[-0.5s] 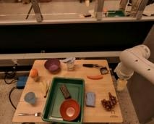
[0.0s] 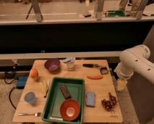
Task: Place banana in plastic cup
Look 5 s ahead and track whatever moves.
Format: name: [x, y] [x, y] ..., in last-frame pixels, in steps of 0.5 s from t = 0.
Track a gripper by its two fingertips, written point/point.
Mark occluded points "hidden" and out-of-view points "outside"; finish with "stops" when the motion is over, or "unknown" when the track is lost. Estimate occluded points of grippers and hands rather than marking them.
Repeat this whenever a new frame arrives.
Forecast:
robot's right gripper: [119, 90]/[114, 72] [119, 90]/[114, 72] [119, 90]/[114, 72] [114, 89]/[108, 71] [109, 87]/[102, 70] [105, 86]/[97, 70] [100, 86]/[91, 70] [95, 85]/[85, 70] [89, 84]/[78, 70] [86, 84]/[74, 71] [83, 84]/[70, 71]

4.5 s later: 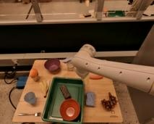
robot's right gripper: [86, 84]/[74, 71] [83, 84]/[70, 71] [79, 83]/[66, 72] [74, 83]/[61, 73] [70, 83]/[56, 73] [67, 83]/[53, 74] [67, 83]/[52, 74] [64, 82]/[50, 74] [60, 81]/[51, 75] [56, 80]/[48, 76] [52, 78]/[51, 77]

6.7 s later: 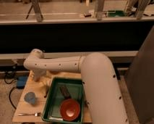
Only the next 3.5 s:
robot's right gripper: [49, 78]/[32, 80] [48, 79]/[32, 83] [48, 80]/[32, 84] [48, 82]/[32, 86] [48, 83]/[32, 88] [48, 84]/[32, 88] [48, 85]/[33, 89] [45, 87]/[38, 88]

